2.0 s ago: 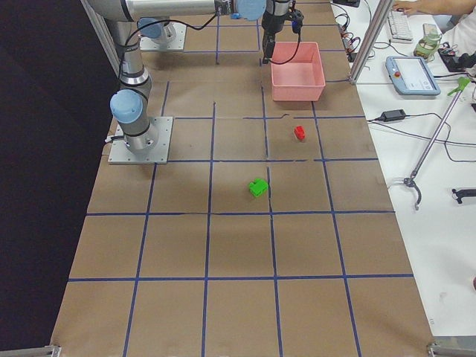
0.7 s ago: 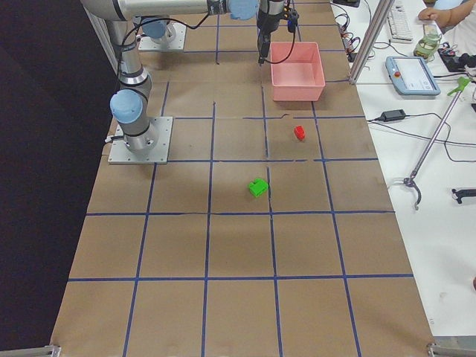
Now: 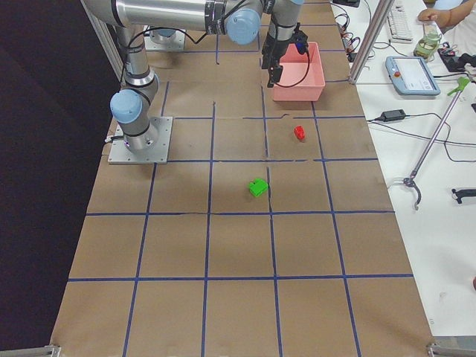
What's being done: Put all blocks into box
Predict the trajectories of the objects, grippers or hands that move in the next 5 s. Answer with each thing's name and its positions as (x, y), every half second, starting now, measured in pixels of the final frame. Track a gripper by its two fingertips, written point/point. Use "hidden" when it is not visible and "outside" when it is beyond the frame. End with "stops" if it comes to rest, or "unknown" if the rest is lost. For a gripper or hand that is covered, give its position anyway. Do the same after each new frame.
green block: (258, 187) (258, 187) (258, 187) (258, 187) (258, 187) (257, 187) (257, 187) (256, 187) (260, 185) (266, 167) (273, 140)
robot's left gripper: outside outside outside (240, 2)/(227, 0) (241, 6)/(227, 4) (241, 9)/(227, 7) (241, 11)/(228, 10) (240, 13)/(227, 11) (241, 14)/(228, 13) (240, 14)/(230, 13) (240, 9)/(239, 9)
robot's right gripper: (265, 70)/(270, 87) (265, 111)/(278, 129) (257, 153)/(274, 169) (254, 169)/(270, 184) (251, 174)/(266, 189) (251, 177)/(265, 192) (249, 178)/(263, 193) (251, 181)/(261, 192) (254, 182)/(264, 192) (263, 165)/(274, 175) (274, 127)/(284, 138)

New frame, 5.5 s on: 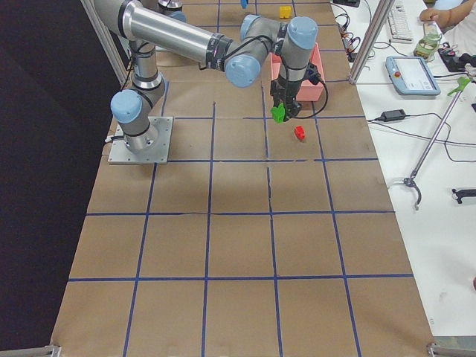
green block: (280, 113) (279, 105) (278, 101) (278, 100) (277, 96) (277, 89) (277, 81) (279, 67) (280, 67) (281, 74) (282, 82)
blue block: (244, 2) hidden hidden hidden hidden hidden (279, 69) stops
robot's left gripper: (247, 4)/(246, 4) outside (285, 14)/(284, 14) (291, 34)/(289, 34) (292, 45)/(290, 45) (297, 35)/(285, 39) (295, 8)/(286, 14) outside/(280, 3) outside/(282, 7) (284, 8)/(282, 15) (283, 12)/(282, 16)
robot's right gripper: (276, 109)/(285, 120) (278, 100)/(286, 111) (277, 96)/(283, 108) (277, 95)/(282, 107) (277, 95)/(282, 107) (278, 93)/(282, 105) (278, 77)/(281, 88) (279, 59)/(281, 69) (283, 65)/(285, 74) (283, 68)/(284, 77) (289, 57)/(290, 71)

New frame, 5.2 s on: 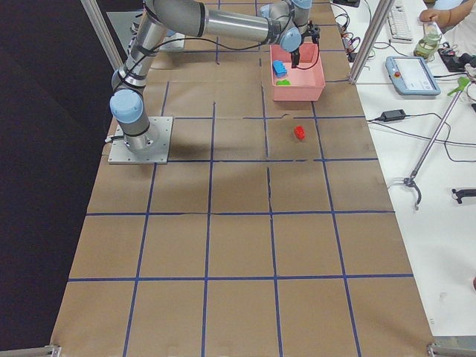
red block: (299, 132) (299, 132) (299, 132) (299, 132) (299, 132) (299, 133) (299, 133) (300, 133) (302, 133) (303, 132) (306, 105)
yellow block: hidden hidden hidden hidden (294, 42) (294, 47) (294, 54) (294, 62) stops
robot's left gripper: (283, 10)/(282, 13) (290, 11)/(288, 13) (294, 33)/(290, 36) (290, 51)/(285, 54) (294, 47)/(282, 53) (288, 32)/(275, 38) (284, 22)/(270, 28) (269, 3)/(258, 9) outside/(247, 5) outside outside
robot's right gripper: (292, 54)/(294, 68) (301, 62)/(304, 77) (306, 89)/(312, 105) (303, 104)/(308, 121) (306, 109)/(303, 124) (308, 120)/(299, 132) (303, 126)/(293, 137) (301, 128)/(293, 138) (299, 131)/(295, 136) (301, 130)/(297, 134) (308, 111)/(304, 116)

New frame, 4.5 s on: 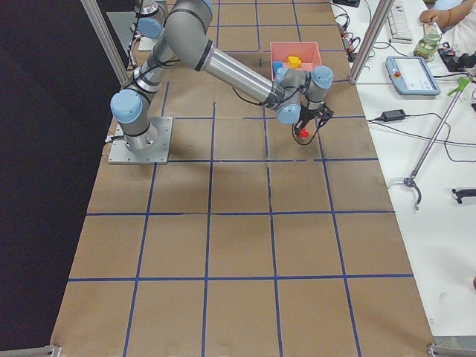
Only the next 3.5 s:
red block: (303, 132) (306, 105) (309, 78) (309, 80) stops
robot's right gripper: (301, 130)/(297, 134) (308, 111)/(304, 116) (306, 78)/(304, 83) (307, 69)/(305, 75) (308, 72)/(306, 78) (309, 61)/(306, 74) (301, 46)/(297, 61) (281, 54)/(278, 68)

